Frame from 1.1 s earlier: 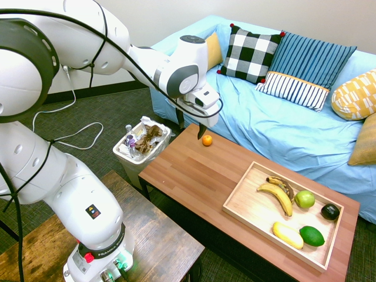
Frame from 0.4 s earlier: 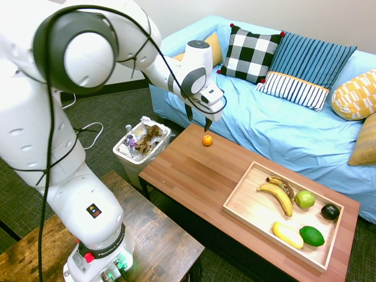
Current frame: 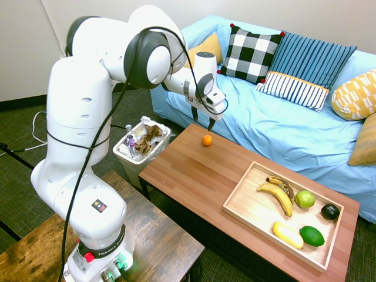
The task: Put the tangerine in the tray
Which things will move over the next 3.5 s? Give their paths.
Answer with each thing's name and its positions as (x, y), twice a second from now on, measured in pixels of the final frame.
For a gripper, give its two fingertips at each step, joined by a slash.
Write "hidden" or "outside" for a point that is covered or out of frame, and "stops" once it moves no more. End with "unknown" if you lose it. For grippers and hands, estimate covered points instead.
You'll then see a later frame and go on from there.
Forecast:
orange tangerine: (207, 140) (207, 140) (207, 140) (217, 138) (228, 135) (244, 142) (258, 180) (256, 199)
robot gripper: (196, 122)/(209, 131) (198, 130)/(209, 138) (200, 139)/(210, 147) (211, 136)/(220, 144) (223, 133)/(230, 141) (240, 139)/(245, 148) (256, 177)/(259, 187) (253, 195)/(256, 206)

